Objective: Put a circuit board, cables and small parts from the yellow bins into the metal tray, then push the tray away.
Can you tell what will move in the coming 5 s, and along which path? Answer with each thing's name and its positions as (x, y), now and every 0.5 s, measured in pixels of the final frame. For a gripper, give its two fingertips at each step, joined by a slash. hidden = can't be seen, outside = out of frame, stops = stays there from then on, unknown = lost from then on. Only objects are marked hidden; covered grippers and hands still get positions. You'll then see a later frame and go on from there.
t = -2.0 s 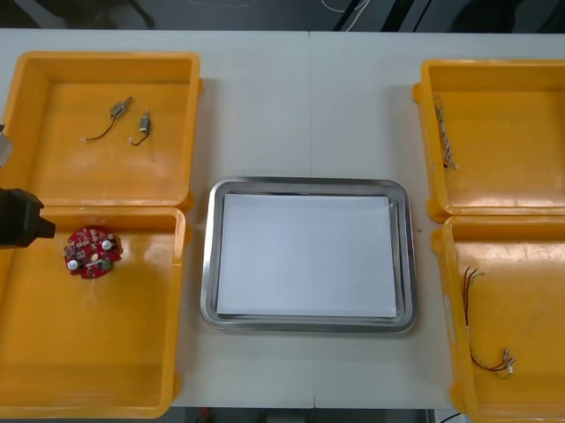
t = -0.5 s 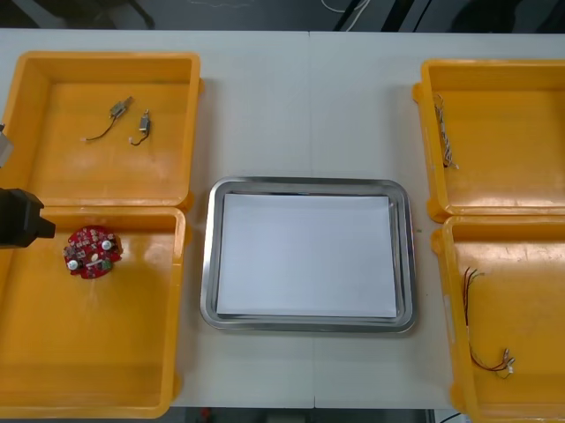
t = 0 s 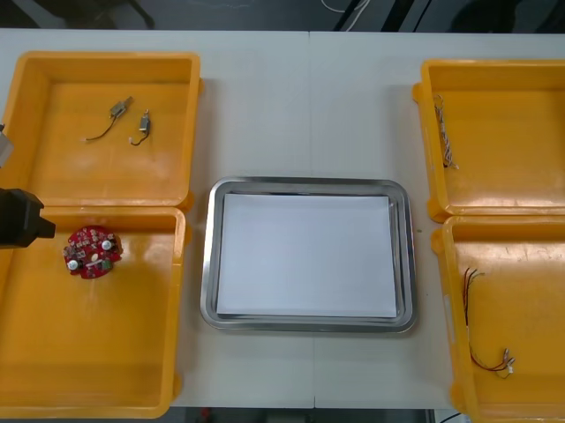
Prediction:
left gripper: (55, 231)/(42, 229) (55, 231)/(42, 229) (55, 231)/(42, 229) (54, 232)/(42, 230) (53, 234)/(41, 232) (52, 235)/(40, 234) (68, 222)/(54, 222) (84, 226)/(64, 225) (100, 240)/(71, 238) (112, 247)/(79, 244) (123, 253)/(88, 250)
right gripper: outside outside outside outside outside (552, 284)/(554, 290) (534, 310)/(538, 315) (518, 329)/(526, 335) (506, 343)/(517, 350) (500, 348)/(512, 355) (494, 353)/(508, 359)

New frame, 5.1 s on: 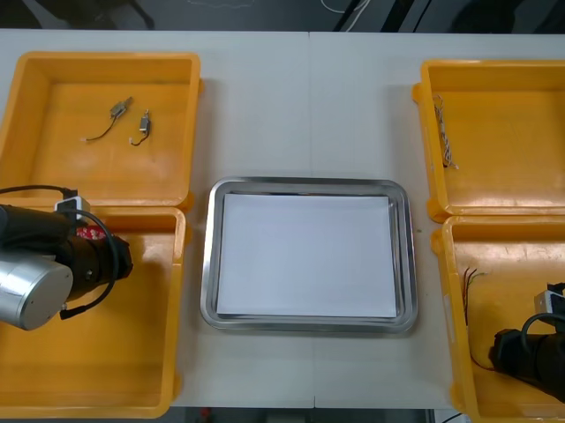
red round circuit board: (92, 252) (92, 252) (93, 251) (94, 251) (92, 251) (87, 250) (108, 232) (140, 215) (189, 220) (233, 236) (246, 261)
red and black multi-wire cable: (477, 331) (478, 336) (501, 330) (533, 323) (549, 323) (556, 327) stops
left gripper: (125, 255)/(90, 251) (122, 258)/(88, 255) (121, 257)/(88, 255) (117, 260)/(92, 257) (112, 262)/(91, 258) (107, 262)/(86, 258) (127, 246)/(106, 242) (158, 231)/(138, 227) (208, 236)/(186, 231) (250, 252)/(230, 246) (262, 276)/(243, 269)
right gripper: (493, 354)/(507, 360) (496, 359)/(502, 362) (536, 341)/(541, 345) outside outside outside outside outside outside outside (549, 331)/(562, 345)

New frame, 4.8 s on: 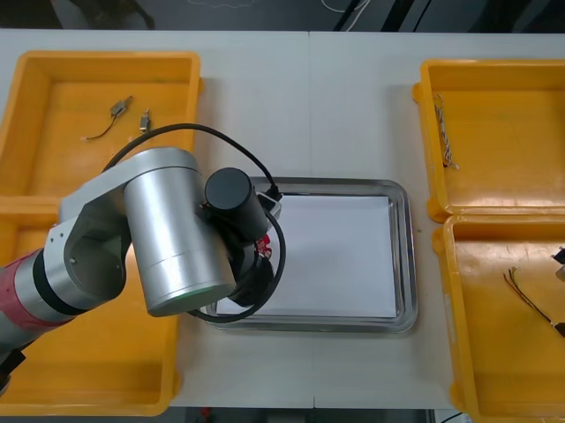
red round circuit board: (245, 255) (248, 271) (251, 277) (251, 277) hidden (251, 277) stops
red and black multi-wire cable: (558, 328) (558, 328) (558, 328) (558, 328) (554, 321) (563, 253) (563, 218) (519, 225) (442, 225) (389, 256) (353, 276)
left gripper: (260, 271)/(241, 263) (265, 285)/(245, 278) (268, 290)/(249, 282) (272, 291)/(245, 280) (275, 294)/(243, 282) (257, 263)/(223, 253) (221, 213)/(185, 206) (175, 172)/(138, 171) (148, 152)/(111, 156) (141, 141)/(105, 148) (141, 125)/(107, 133)
right gripper: (555, 326)/(563, 338) (539, 339)/(560, 356) (539, 336)/(560, 352) (544, 330)/(556, 343) (548, 322)/(554, 327) outside outside (523, 231)/(526, 237) (454, 228)/(457, 235) (411, 256)/(413, 262) (373, 280)/(374, 286)

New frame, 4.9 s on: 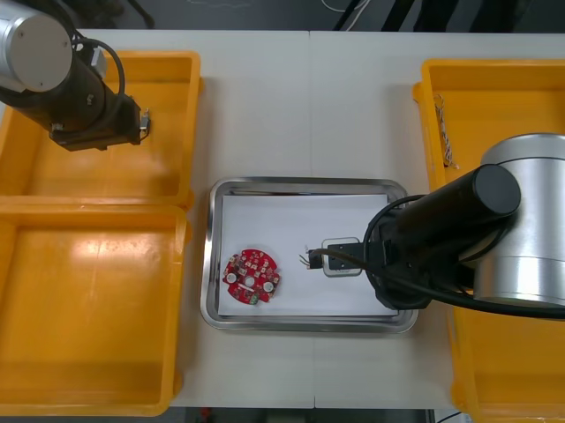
red and black multi-wire cable: (355, 275) (347, 282) (340, 288) stops
small metal solenoid with wire: (144, 126) (144, 126) (144, 126) (144, 126) (144, 126) (145, 126) (147, 126) (148, 128) (127, 118) (111, 134) (143, 155)
left gripper: (139, 127)/(105, 135) (147, 117)/(116, 124) (153, 110)/(124, 116) (152, 119)/(126, 123) (157, 119)/(132, 123) (158, 120)/(138, 122) (155, 123)/(143, 122) (155, 124)/(144, 123) (136, 113)/(125, 112) (124, 128)/(113, 125) (160, 149)/(148, 145)
right gripper: (375, 278)/(376, 285) (364, 287)/(365, 293) (355, 293)/(356, 300) (359, 287)/(360, 299) (378, 258)/(382, 278) (405, 212)/(422, 234) (450, 155)/(484, 169) (503, 136)/(533, 143) (520, 135)/(547, 137) (502, 134)/(524, 138) (477, 138)/(497, 141)

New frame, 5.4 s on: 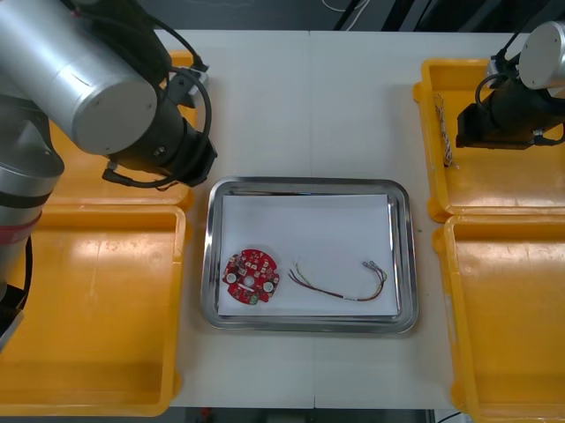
small metal solenoid with wire: (178, 170) hidden (241, 225) (242, 229) stops
white twisted cable: (444, 137) (444, 137) (444, 137) (444, 137) (444, 137) (444, 137) (447, 137) (460, 139) (483, 142) (509, 143) (511, 149)
left gripper: (197, 166)/(185, 161) (242, 193)/(231, 189) (251, 215)/(240, 211) (249, 227)/(239, 223) (251, 228)/(236, 223) (254, 227)/(234, 220) (241, 205)/(216, 199) (198, 162)/(168, 161) (160, 140)/(127, 141) (140, 132)/(112, 125) (135, 122)/(111, 113)
right gripper: (457, 142)/(478, 144) (446, 151)/(466, 154) (440, 154)/(460, 158) (438, 153)/(456, 156) (441, 152)/(451, 155) (442, 153)/(449, 155) (446, 154)/(452, 156) (462, 155)/(468, 157) (490, 151)/(496, 153) (518, 146)/(523, 149) (523, 150)/(533, 153)

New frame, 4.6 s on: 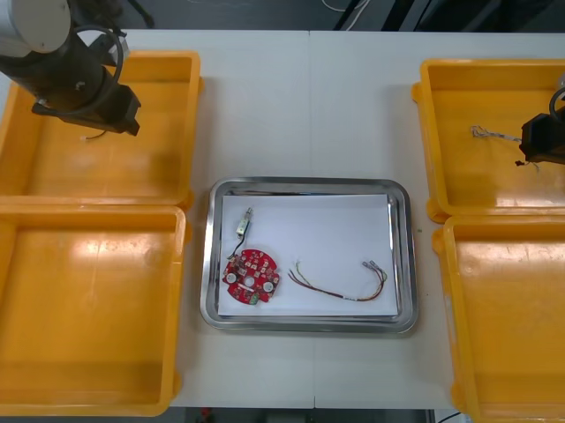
white twisted cable: (514, 144) (510, 150) (506, 157) (505, 159) (505, 159) (505, 159) (505, 159) (505, 159) (505, 159) (505, 159) (511, 160)
left gripper: (136, 130)/(109, 122) (135, 120)/(111, 110) (134, 110)/(113, 99) (132, 109)/(112, 98) (130, 113)/(111, 100) (128, 115)/(111, 103) (127, 115)/(112, 104) (126, 112)/(116, 105) (123, 109)/(114, 102) (122, 108)/(113, 102) (126, 118)/(117, 111)
right gripper: (524, 145)/(529, 148) (523, 151)/(534, 155) (522, 157)/(539, 162) (508, 146)/(526, 154) (498, 147)/(514, 155) (492, 155)/(509, 163) (487, 153)/(504, 161) (485, 151)/(503, 160) (484, 151)/(501, 160) (487, 152)/(500, 158) (500, 151)/(506, 156)

